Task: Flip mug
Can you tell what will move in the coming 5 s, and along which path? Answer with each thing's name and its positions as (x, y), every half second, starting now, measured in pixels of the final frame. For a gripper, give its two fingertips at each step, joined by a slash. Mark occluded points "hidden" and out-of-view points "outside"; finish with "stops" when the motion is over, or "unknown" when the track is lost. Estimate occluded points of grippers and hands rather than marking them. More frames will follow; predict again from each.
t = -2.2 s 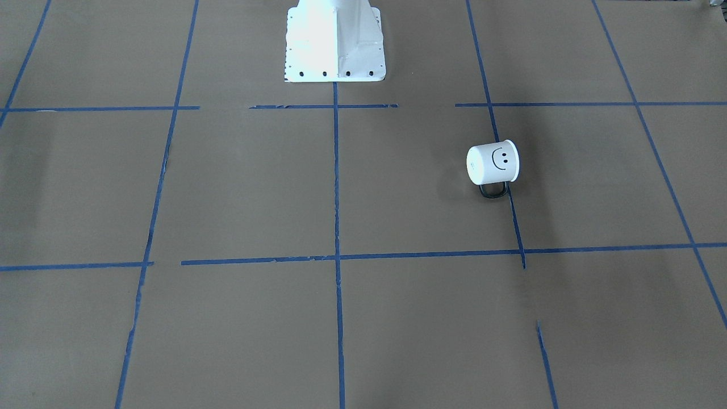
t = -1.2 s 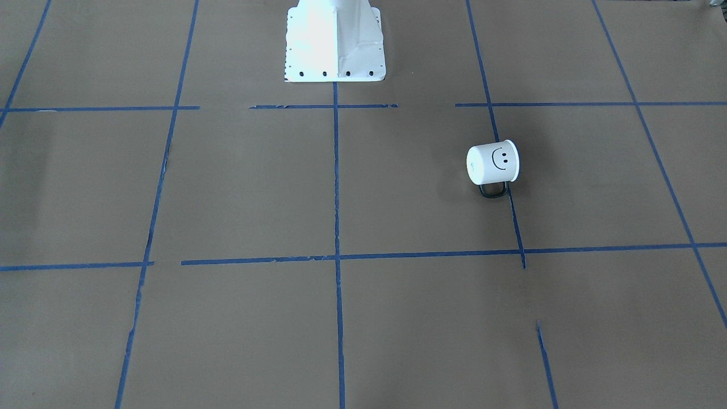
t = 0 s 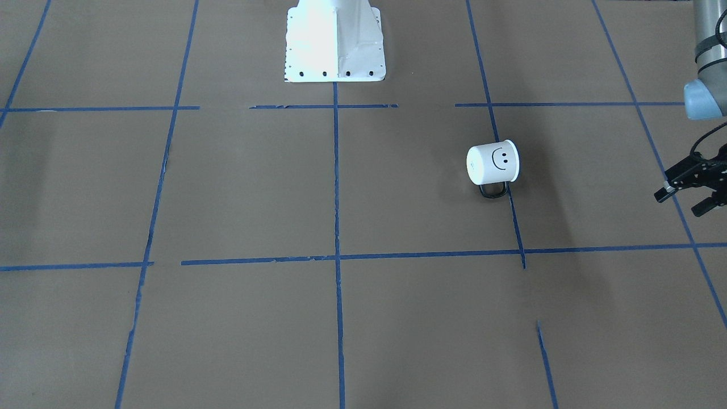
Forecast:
white smiley mug with black handle: (493, 165) (493, 165) (493, 165) (493, 165) (493, 165) (493, 165) (492, 164) (489, 159) (479, 136) (454, 145) (426, 163)
robot's left gripper: (688, 212)/(654, 199) (635, 188)/(612, 178) (585, 174)/(571, 166) (548, 166)/(540, 159) (516, 163)/(512, 155) (508, 164)/(504, 157) (501, 162)/(496, 156) (492, 160)/(491, 159) (476, 134)/(476, 134) (453, 142)/(453, 142) (407, 167)/(405, 167)

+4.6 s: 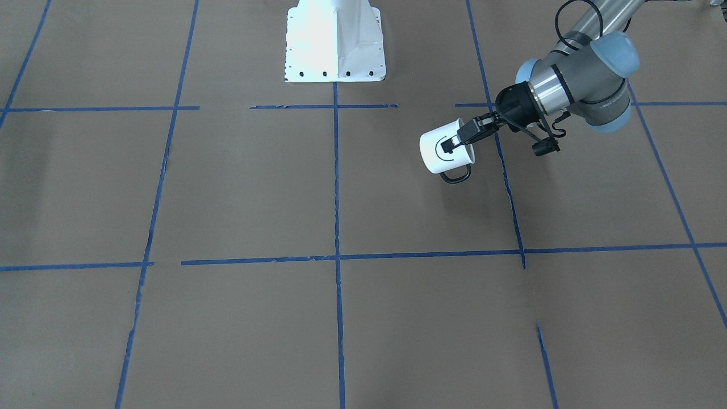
white smiley mug with black handle: (448, 149) (420, 167) (384, 189) (365, 192) (347, 195) (346, 196) stops
robot's left gripper: (442, 150)/(441, 150) (397, 172)/(395, 172) (365, 185)/(362, 185) (338, 192)/(335, 192) (325, 196)/(322, 196) (326, 197)/(323, 197) (327, 198)/(325, 198) (325, 196)/(322, 196) (331, 195)/(311, 194) (339, 190)/(298, 187) (342, 180)/(297, 174)

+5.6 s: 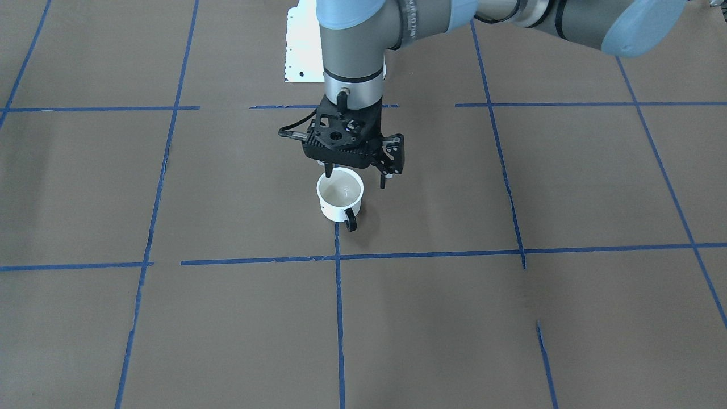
robot's left gripper: (399, 190)/(350, 178) (471, 214)/(421, 200) (562, 228)/(510, 216) (686, 216)/(632, 202) outside/(710, 172) outside outside outside outside outside outside

